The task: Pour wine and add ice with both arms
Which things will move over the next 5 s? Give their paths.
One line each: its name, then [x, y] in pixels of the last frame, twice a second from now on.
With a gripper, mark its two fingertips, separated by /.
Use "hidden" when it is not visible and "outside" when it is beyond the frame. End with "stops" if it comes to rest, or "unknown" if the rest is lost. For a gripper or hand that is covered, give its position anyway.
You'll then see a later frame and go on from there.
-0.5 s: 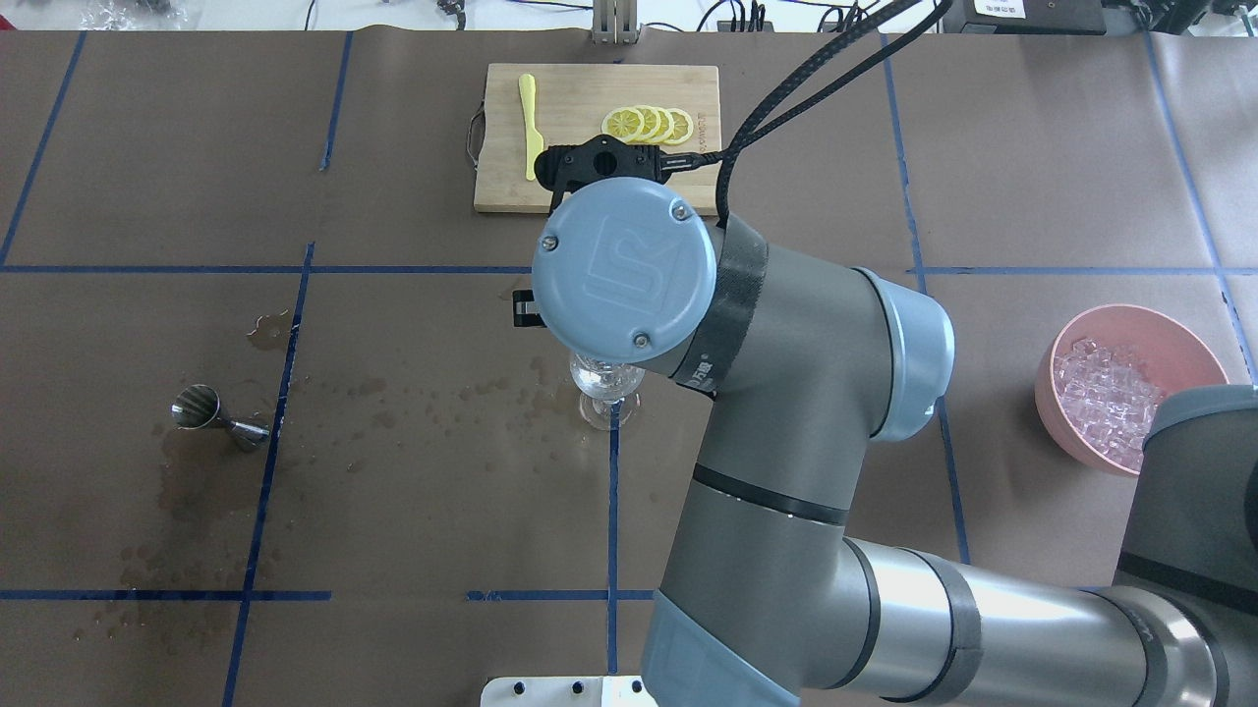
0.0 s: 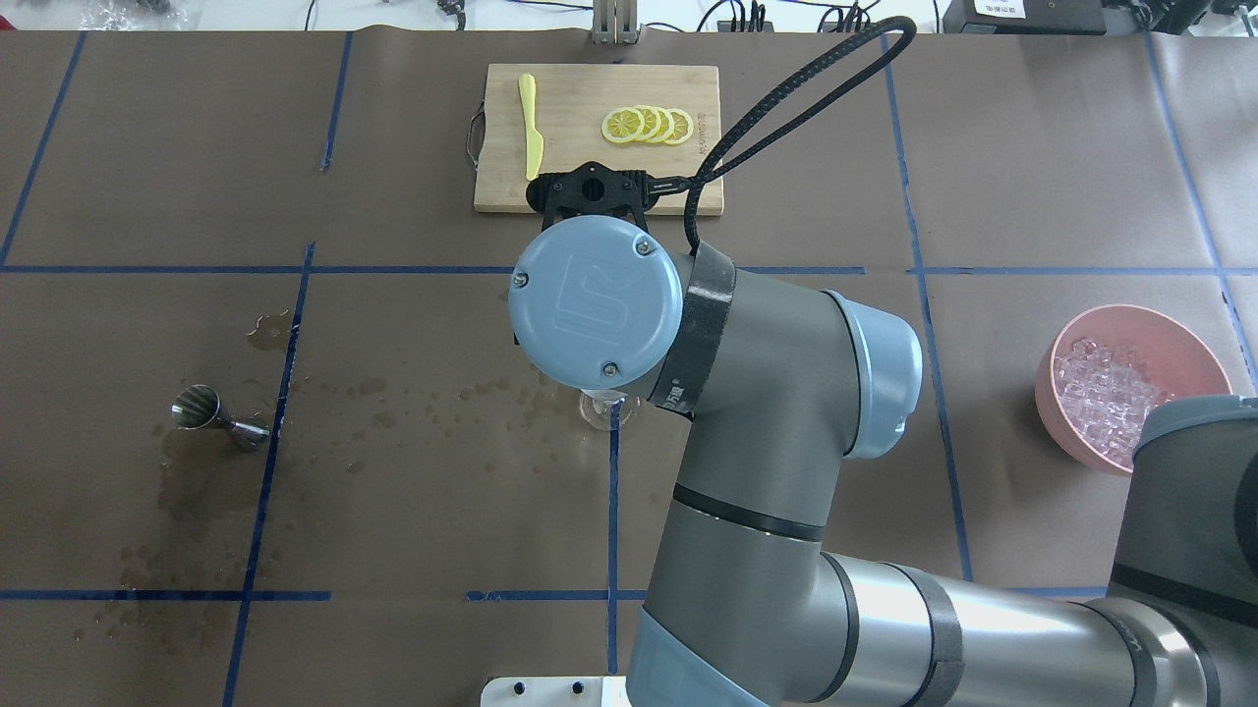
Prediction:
robot's right gripper: [591, 329]/[616, 328] [582, 333]/[630, 331] [564, 323]/[660, 318] [692, 234]/[789, 226] [935, 181]/[1023, 155] [1218, 209]/outside outside outside outside stops

